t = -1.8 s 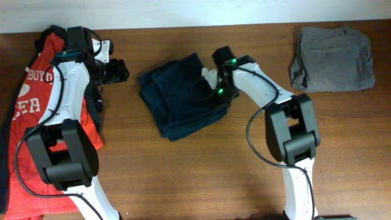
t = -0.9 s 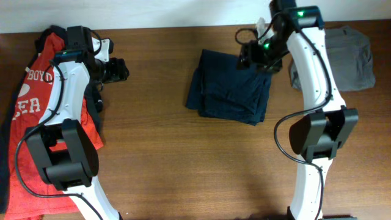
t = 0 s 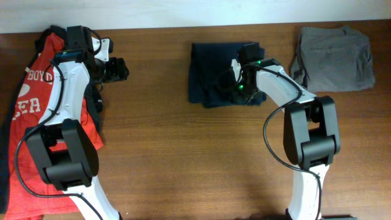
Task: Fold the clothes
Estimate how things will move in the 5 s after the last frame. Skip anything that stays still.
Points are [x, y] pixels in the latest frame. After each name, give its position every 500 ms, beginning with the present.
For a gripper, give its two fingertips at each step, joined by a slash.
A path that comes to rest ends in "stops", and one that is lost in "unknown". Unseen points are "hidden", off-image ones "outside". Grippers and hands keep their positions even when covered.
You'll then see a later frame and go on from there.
folded navy garment: [226, 75] [221, 67] [221, 67] [221, 67] [217, 59] [231, 73] [235, 77] [235, 77] [235, 77] [233, 75] [235, 80]
robot's right gripper: [231, 98]/[246, 94] [234, 97]/[251, 93] [227, 75]/[247, 91] [225, 80]/[240, 96] [229, 82]/[229, 82] [259, 90]/[259, 90] [258, 85]/[275, 88] [251, 88]/[271, 101] [250, 85]/[267, 99] [249, 87]/[261, 97] [255, 91]/[255, 91]

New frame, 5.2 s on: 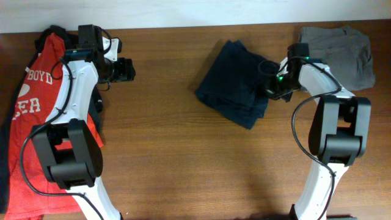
folded navy garment: [236, 84] [254, 66] [291, 34] [333, 15] [328, 23] [334, 50] [336, 52] [336, 54] [335, 54] [325, 52] [311, 49]
folded grey garment: [333, 59] [333, 59] [333, 59] [333, 59] [333, 59] [333, 59] [333, 59] [333, 59] [333, 59] [324, 58] [311, 56]
robot's right gripper: [261, 94]/[262, 94] [273, 55]/[273, 56] [316, 5]/[316, 5] outside [346, 2]/[346, 2] [346, 53]/[347, 54] [352, 84]/[363, 97] [348, 31]/[372, 30] [321, 53]/[346, 53] [314, 56]/[339, 54] [293, 52]/[316, 48]

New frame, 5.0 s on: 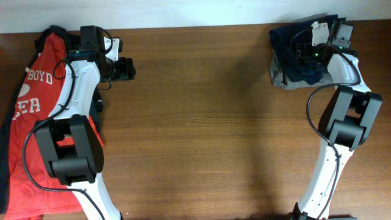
robot's left gripper: [116, 74]/[135, 72] [113, 74]/[138, 71] [113, 74]/[138, 71] [113, 74]/[138, 71] [113, 74]/[138, 71] [113, 74]/[138, 71] [112, 74]/[138, 71] [112, 74]/[138, 71] [112, 74]/[138, 71] [111, 77]/[137, 74] [98, 53]/[134, 62]
robot's right gripper: [293, 52]/[316, 48] [306, 22]/[332, 20] outside/[338, 5] [301, 3]/[321, 14] [287, 2]/outside [286, 40]/[328, 15] [275, 121]/[309, 111] [270, 137]/[303, 128] stops

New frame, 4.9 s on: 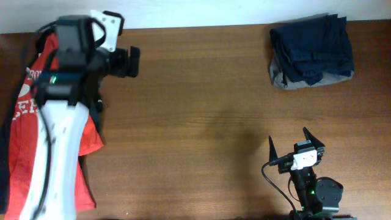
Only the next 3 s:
robot's left gripper: [104, 46]/[138, 54] [98, 110]/[134, 116] [100, 135]/[134, 137] [97, 140]/[131, 140] stops

